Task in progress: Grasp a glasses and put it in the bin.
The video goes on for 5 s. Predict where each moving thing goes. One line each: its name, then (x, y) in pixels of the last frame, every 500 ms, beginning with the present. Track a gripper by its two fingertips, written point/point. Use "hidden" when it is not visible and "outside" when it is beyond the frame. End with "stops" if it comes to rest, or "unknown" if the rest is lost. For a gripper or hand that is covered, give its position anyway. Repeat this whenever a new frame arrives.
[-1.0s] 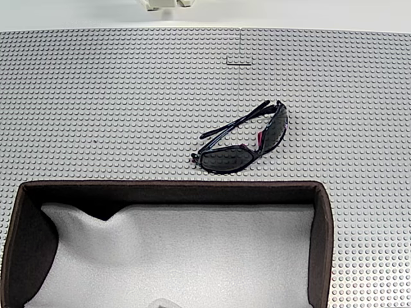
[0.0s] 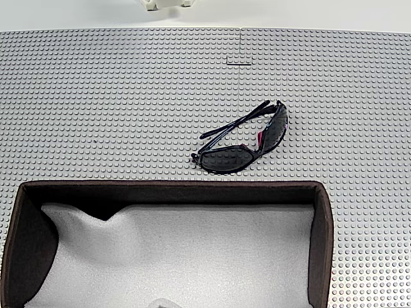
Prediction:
black sunglasses with pink accents: (244, 139) (244, 139) (244, 139) (244, 139) (244, 139) (247, 141) (254, 145) (267, 120) (242, 109) (239, 153) (243, 209)
white robot gripper: outside outside (237, 57)/(258, 64) (248, 72)/(273, 82) (259, 93)/(288, 106) (267, 116)/(291, 126) (271, 124)/(284, 131) (271, 86)/(282, 91) (234, 47)/(245, 49) (212, 48)/(221, 51) (194, 59)/(203, 64)

